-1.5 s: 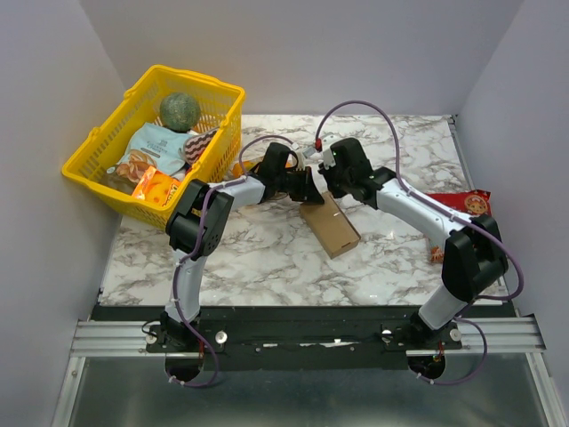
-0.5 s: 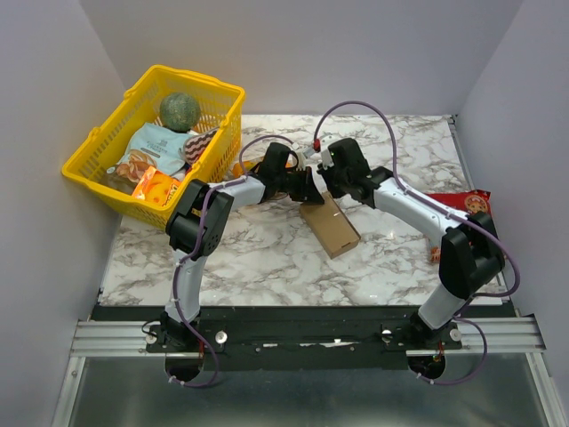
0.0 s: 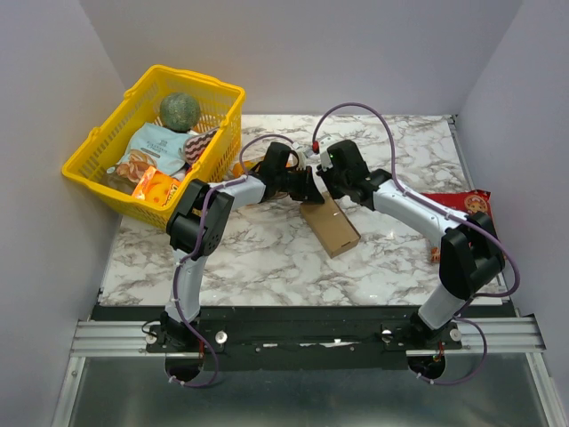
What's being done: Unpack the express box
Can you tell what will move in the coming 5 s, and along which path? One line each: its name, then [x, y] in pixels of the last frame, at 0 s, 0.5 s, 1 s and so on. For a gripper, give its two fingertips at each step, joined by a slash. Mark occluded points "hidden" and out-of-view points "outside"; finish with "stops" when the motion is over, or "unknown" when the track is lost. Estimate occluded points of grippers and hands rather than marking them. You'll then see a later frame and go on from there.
brown cardboard box: [330, 225] [330, 224] [330, 223] [330, 223] [330, 223] [329, 223] [325, 223] [318, 222] [316, 222] [310, 215] [305, 208]
yellow utility knife: hidden hidden hidden hidden hidden hidden [337, 201] [329, 196] [327, 196] [329, 199] [327, 195]
robot's left gripper: [323, 200]/[323, 200] [323, 200]/[323, 200] [324, 198]/[324, 198] [324, 198]/[324, 198] [324, 198]/[324, 198] [324, 198]/[324, 198] [322, 198]/[322, 198] [317, 190]/[317, 190] [317, 200]/[317, 200] [323, 198]/[323, 198] [288, 183]/[288, 183]
robot's right gripper: [330, 187]/[334, 185] [330, 187]/[333, 185] [329, 186]/[332, 184] [331, 186]/[335, 184] [332, 188]/[335, 186] [338, 198]/[342, 196] [338, 201]/[341, 198] [324, 194]/[327, 192] [323, 195]/[326, 192] [327, 198]/[330, 196] [321, 193]/[324, 191]

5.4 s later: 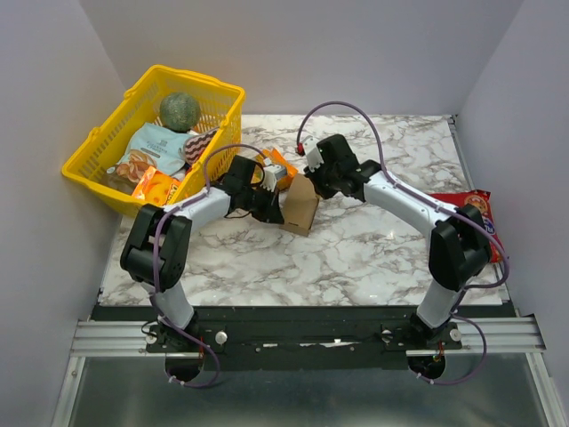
brown cardboard box: [300, 205] [300, 206] [306, 209] [313, 213] [313, 213] [313, 213] [317, 213] stops
robot's left gripper: [284, 221]/[284, 221] [294, 235]/[294, 235] [278, 212]/[278, 212] [302, 251]/[302, 251] [302, 244]/[302, 244] [302, 246]/[302, 246] [310, 243]/[310, 243] [312, 184]/[312, 184] [314, 192]/[314, 192] [319, 194]/[319, 194] [306, 189]/[306, 189]
robot's right gripper: [316, 191]/[319, 188] [316, 191]/[318, 188] [320, 193]/[323, 191] [322, 192]/[325, 190] [324, 191]/[327, 189] [324, 191]/[328, 190] [326, 189]/[329, 188] [326, 189]/[330, 188] [326, 190]/[329, 189] [331, 197]/[334, 195] [328, 195]/[332, 194]

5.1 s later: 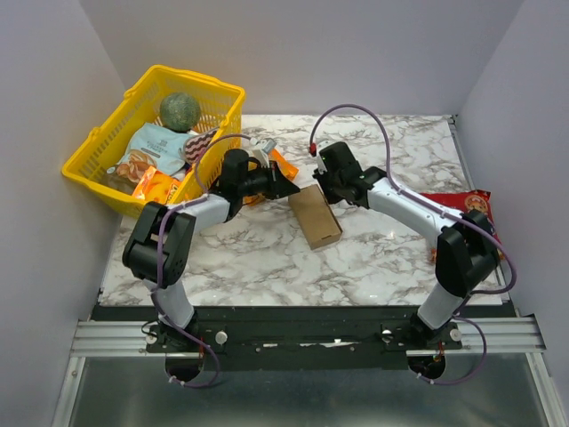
brown cardboard box: [315, 217] [301, 227] stops
yellow utility knife: hidden [312, 200] [312, 202] [315, 204] [318, 205] [326, 210] [324, 203] [319, 196] [317, 201] [317, 205] [327, 213]
robot's left gripper: [300, 189]/[300, 189] [293, 204]/[293, 204] [299, 202]/[299, 202] [302, 201]/[302, 201] [298, 200]/[298, 200] stops
robot's right gripper: [327, 195]/[330, 193] [308, 201]/[310, 199] [308, 204]/[310, 201] [311, 204]/[314, 201] [313, 205]/[315, 202] [320, 211]/[323, 209] [325, 212]/[327, 209] [313, 198]/[316, 196] [312, 201]/[314, 199] [313, 206]/[315, 203] [322, 216]/[325, 213]

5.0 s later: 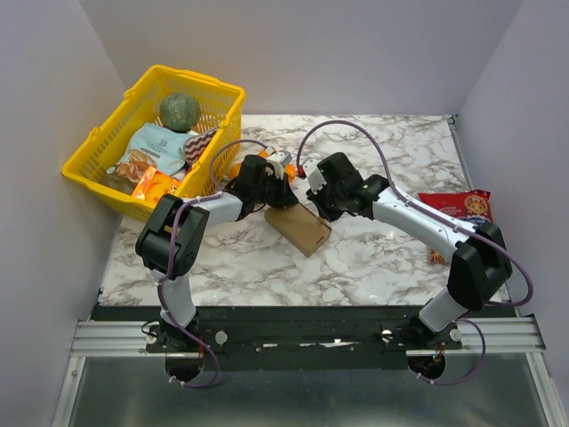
brown cardboard box: [298, 228] [297, 228] [297, 226] [297, 226] [298, 226] [301, 226] [299, 229] [283, 233] stops
yellow utility knife: [326, 213] [333, 220] [341, 208] [349, 190] [345, 197] [350, 208] stops
robot's left gripper: [296, 199]/[296, 199] [296, 199]/[296, 199] [301, 201]/[301, 201] [293, 174]/[299, 178] [255, 212]/[265, 213] [273, 221]/[283, 220] [279, 224]/[281, 224] [271, 237]/[271, 237] [259, 231]/[268, 232] [254, 188]/[278, 190] [269, 210]/[294, 219]
robot's right gripper: [321, 215]/[324, 212] [330, 223]/[332, 220] [336, 206]/[339, 203] [352, 188]/[355, 186] [342, 197]/[345, 195] [348, 206]/[351, 204] [351, 209]/[354, 207] [351, 211]/[354, 209] [350, 212]/[353, 210] [347, 211]/[349, 209] [346, 209]/[349, 207]

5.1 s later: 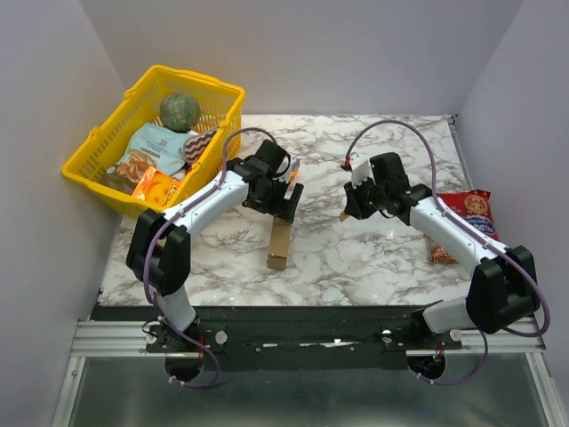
brown cardboard box: [281, 233] [282, 238] [283, 241] [284, 242] [284, 243] [283, 242] [286, 243] stops
yellow utility knife: [349, 211] [349, 211] [349, 211] [349, 202] [352, 184] [341, 194] [326, 201] [324, 204] stops
robot's left gripper: [267, 212]/[292, 221] [277, 221]/[297, 234] [276, 223]/[289, 233] [296, 213]/[304, 229] [289, 213]/[304, 231] [282, 225]/[297, 241] [288, 231]/[300, 245] stops
robot's right gripper: [346, 210]/[349, 208] [347, 211]/[349, 209] [346, 210]/[349, 208] [346, 203]/[349, 201] [352, 177]/[356, 175] [339, 197]/[343, 195] [324, 201]/[327, 198] [316, 209]/[319, 207] [318, 208]/[321, 206] stops

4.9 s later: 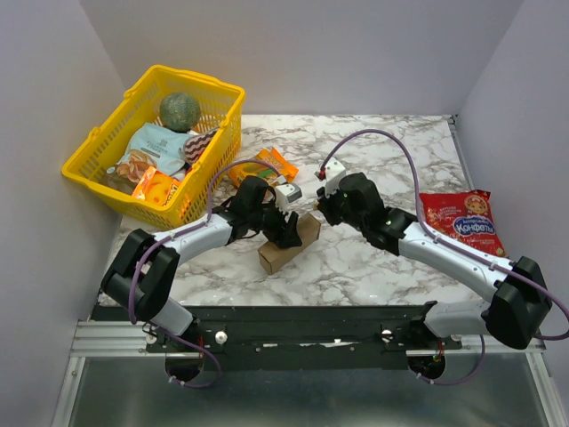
yellow utility knife: [322, 206] [320, 208] [322, 210] [328, 216] [327, 196] [323, 196] [323, 200] stops
robot's right gripper: [319, 204]/[322, 202] [316, 208]/[319, 206] [318, 211]/[321, 209] [325, 217]/[328, 215] [328, 188]/[332, 186] [319, 197]/[322, 195] stops

